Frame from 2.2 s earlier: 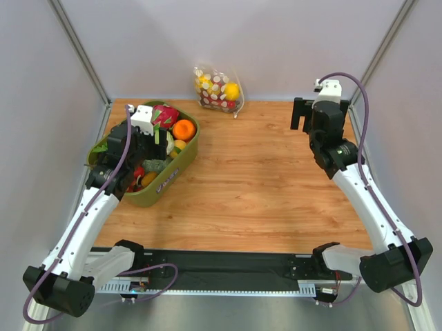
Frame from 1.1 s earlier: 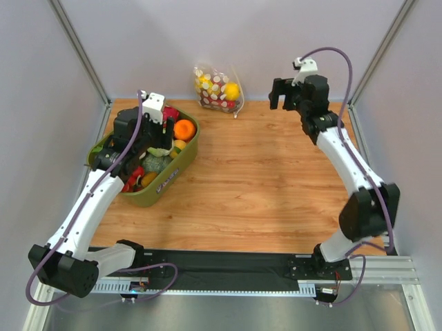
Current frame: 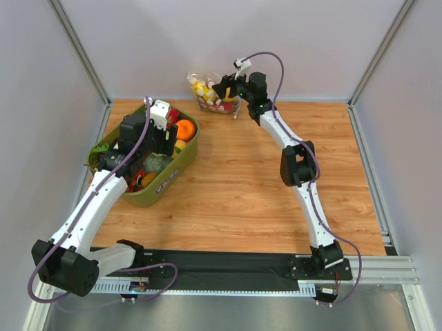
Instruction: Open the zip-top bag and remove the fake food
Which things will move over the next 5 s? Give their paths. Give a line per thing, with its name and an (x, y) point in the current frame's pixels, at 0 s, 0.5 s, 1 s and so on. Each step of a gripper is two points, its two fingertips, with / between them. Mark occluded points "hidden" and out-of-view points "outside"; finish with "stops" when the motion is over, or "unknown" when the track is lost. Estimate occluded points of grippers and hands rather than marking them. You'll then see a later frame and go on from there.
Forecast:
clear polka-dot zip-top bag: (215, 94) (213, 99) (232, 108) (248, 123) (239, 141) (247, 139) (248, 139) (245, 150) (246, 193) (245, 201) (245, 201)
yellow fake lemon: (229, 95) (225, 100) (239, 108) (250, 122) (242, 140) (249, 139) (249, 139) (250, 147) (251, 187) (249, 197) (250, 197)
red fake apple: (225, 104) (218, 106) (234, 115) (246, 133) (235, 151) (245, 152) hidden hidden (243, 204) (239, 210) (239, 210)
yellow fake banana: (202, 90) (202, 99) (221, 107) (240, 116) hidden hidden hidden hidden (240, 216) (237, 222) (236, 221)
purple fake grape bunch: (209, 103) hidden hidden (254, 140) (245, 159) (255, 158) (254, 159) (243, 167) (226, 193) (223, 195) (223, 194)
robot's left gripper: (156, 133)/(176, 140) (156, 133)/(176, 140) (161, 134)/(180, 141) (201, 144)/(215, 157) (235, 153)/(249, 166) (243, 156)/(258, 169) (248, 171)/(249, 171) (236, 166)/(236, 166) (223, 169)/(223, 169) (215, 171)/(215, 171) (218, 171)/(218, 171)
robot's right gripper: (216, 85)/(228, 79) (224, 85)/(224, 85) (238, 84)/(238, 84) (245, 98)/(245, 98) (243, 114)/(243, 114) (248, 115)/(248, 115) (247, 115)/(247, 115) (265, 116)/(265, 117) (252, 135)/(272, 119) (233, 179)/(240, 162) (226, 182)/(228, 177)

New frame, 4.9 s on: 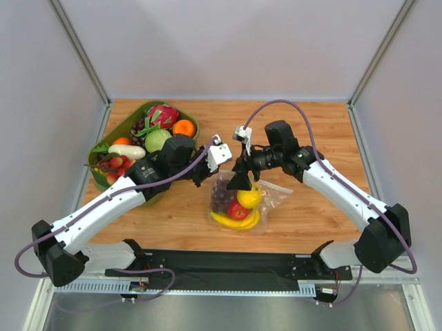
clear polka-dot zip-top bag: (245, 201) (246, 201) (248, 190) (248, 186) (248, 183) (238, 189) (237, 190) (237, 191) (235, 192) (236, 197) (237, 197)
yellow fake lemon: (249, 197) (251, 198) (255, 190) (256, 186) (255, 183) (249, 193) (250, 192) (250, 192) (249, 194) (250, 202) (251, 202)
red fake apple: (239, 210) (239, 210) (242, 200) (241, 196) (240, 190) (230, 198) (230, 199) (230, 199) (229, 200) (231, 203) (231, 203)
yellow fake banana: (236, 221) (236, 221) (237, 210) (236, 207) (234, 201) (218, 205) (218, 206) stops
purple fake grape bunch: (222, 194) (224, 194) (227, 186) (227, 182) (225, 178) (222, 182) (222, 184) (222, 185) (220, 187) stops
robot's left gripper: (218, 170)/(218, 170) (210, 154)/(219, 170) (218, 160)/(220, 176) (222, 161)/(224, 178) (225, 168)/(225, 168) (224, 171)/(224, 171) (224, 172)/(224, 172) (225, 174)/(225, 174) (225, 171)/(226, 177) (231, 178)/(231, 178) (232, 177)/(232, 177)
robot's right gripper: (227, 186)/(231, 172) (227, 178)/(227, 178) (236, 165)/(236, 165) (235, 163)/(235, 163) (235, 164)/(235, 164) (234, 164)/(236, 155) (227, 160)/(232, 149) (226, 157)/(228, 153) (226, 159)/(226, 159) (227, 162)/(227, 162) (231, 166)/(231, 165)

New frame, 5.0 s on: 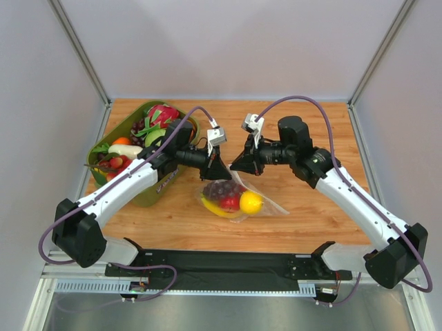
clear polka-dot zip-top bag: (237, 197) (236, 197) (236, 198) (235, 198) (235, 200) (235, 200) (235, 199) (234, 197) (228, 190) (222, 184) (213, 177)
yellow fake lemon: (251, 202) (250, 202) (249, 204) (250, 205) (249, 206) (249, 206) (248, 205) (247, 202) (239, 197) (232, 191) (224, 183)
red fake apple: (231, 203) (231, 202) (231, 202) (231, 202) (230, 203) (230, 203) (230, 203) (229, 201) (223, 197) (218, 193) (210, 186)
yellow fake banana: (218, 210) (218, 210) (218, 209) (217, 209) (216, 209) (216, 209) (216, 208) (216, 207) (214, 206) (211, 204) (205, 197)
purple fake grape bunch: (222, 190) (221, 190) (220, 188) (220, 189) (219, 190) (219, 190) (219, 188) (219, 186) (213, 180) (208, 175) (199, 168)
robot's left gripper: (232, 177)/(232, 177) (231, 177)/(231, 177) (230, 175)/(230, 175) (231, 175)/(231, 181) (233, 181)/(233, 181) (233, 178)/(233, 178) (232, 177)/(232, 177) (229, 172)/(229, 172) (222, 162)/(222, 162) (210, 154)/(210, 154) (196, 145)/(196, 145)
robot's right gripper: (231, 166)/(231, 165) (231, 167)/(231, 167) (232, 169)/(232, 168) (232, 170)/(232, 170) (230, 171)/(230, 171) (230, 169)/(230, 169) (232, 171)/(232, 171) (233, 172)/(233, 172) (234, 175)/(235, 175) (236, 177)/(236, 177) (243, 180)/(243, 180)

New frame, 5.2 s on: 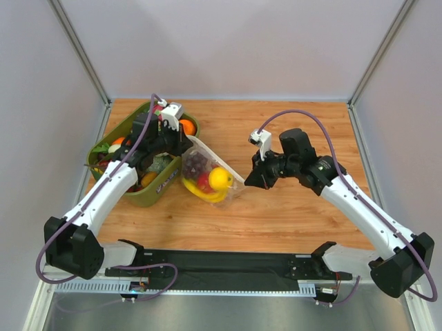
clear polka-dot zip-top bag: (210, 174) (215, 175) (223, 179) (225, 181) (225, 182) (225, 183) (234, 177) (248, 167) (255, 171) (258, 174) (256, 176)
yellow fake lemon: (220, 179) (228, 178) (238, 184) (239, 186) (240, 187) (239, 189) (242, 187) (249, 182) (253, 184) (260, 187) (257, 190)
red fake apple: (207, 183) (211, 184) (219, 187) (220, 189) (220, 189) (220, 189) (231, 182) (248, 172) (253, 174) (255, 176) (252, 179)
yellow fake banana: (202, 194) (205, 194) (208, 196) (209, 196) (209, 197) (208, 196) (223, 193) (248, 190) (266, 187) (271, 185) (272, 186)
purple fake grape bunch: (195, 165) (201, 168) (208, 174) (209, 176) (209, 177) (208, 177) (223, 169) (248, 156) (252, 156) (250, 159) (246, 162)
robot's left gripper: (192, 143)/(192, 143) (197, 146)/(197, 146) (215, 160)/(215, 160) (217, 163)/(217, 163) (217, 163)/(217, 163) (218, 164)/(218, 164) (216, 159)/(219, 167) (215, 149)/(220, 159) (224, 148)/(233, 156) (229, 160)/(239, 165) (235, 179)/(235, 179)
robot's right gripper: (245, 182)/(245, 182) (246, 184)/(251, 178) (237, 168)/(246, 157) (232, 164)/(242, 153) (229, 165)/(238, 154) (222, 172)/(228, 164) (227, 165)/(227, 165) (258, 145)/(258, 145) (254, 149)/(254, 149) (250, 150)/(250, 150) (249, 149)/(249, 149)

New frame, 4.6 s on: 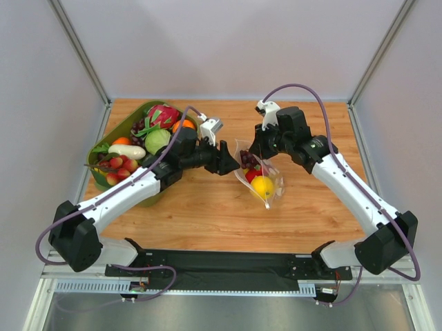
clear polka-dot zip-top bag: (259, 175) (255, 177) (246, 181) (243, 182) (245, 183) (248, 183) (251, 184) (254, 185) stops
yellow fake lemon: (262, 187) (256, 190) (243, 194) (239, 195) (242, 197) (247, 197) (252, 197) (256, 197) (258, 197) (256, 195) (250, 196)
red fake apple: (256, 177) (251, 180) (242, 183) (240, 183) (242, 184) (244, 184) (245, 183) (246, 183) (246, 182) stops
yellow fake banana: (272, 185) (272, 187) (262, 189) (260, 190) (261, 191) (264, 190) (267, 188) (270, 186) (271, 184) stops
purple fake grape bunch: (249, 160) (245, 163) (234, 169) (231, 171) (233, 172) (235, 172) (238, 172) stops
robot's left gripper: (230, 161)/(240, 165) (234, 181)/(234, 181) (212, 183)/(212, 183) (225, 180)/(232, 186) (230, 188)/(238, 195) (237, 193)/(249, 202) (248, 198)/(248, 199) (242, 194)/(255, 204) (247, 191)/(260, 201) (245, 186)/(262, 195) (246, 189)/(258, 195)
robot's right gripper: (250, 150)/(250, 150) (248, 149)/(248, 149) (242, 152)/(242, 152) (235, 157)/(235, 157) (235, 156)/(235, 156) (236, 156)/(236, 156) (238, 158)/(238, 158) (239, 159)/(239, 159) (241, 159)/(241, 159) (246, 158)/(246, 158) (246, 159)/(246, 159)

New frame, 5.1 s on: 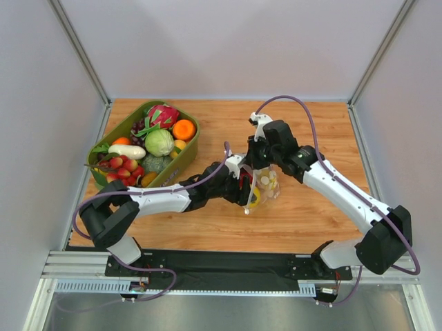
yellow fake lemon: (249, 196) (242, 191) (221, 174) (168, 139) (166, 130) (180, 122) (182, 131) stops
red fake apple: (246, 179) (247, 183) (248, 186) (249, 187) (250, 187) (250, 187) (250, 187) (250, 187) (250, 187) (252, 186) (255, 186)
robot's left gripper: (243, 191)/(255, 197) (237, 186)/(249, 193) (220, 174)/(231, 182) (161, 140)/(177, 142) (157, 130)/(172, 129) (173, 121)/(188, 123) (174, 129)/(190, 132) (171, 128)/(191, 133) (171, 124)/(193, 131) (212, 132)/(232, 148) (246, 172)/(253, 181)
robot's right gripper: (245, 160)/(245, 160) (248, 163)/(248, 163) (253, 162)/(253, 162) (253, 161)/(253, 161) (254, 162)/(254, 162) (255, 162)/(255, 162) (254, 163)/(254, 163) (254, 163)/(254, 163) (254, 163)/(254, 163) (257, 161)/(257, 161) (259, 159)/(259, 159)

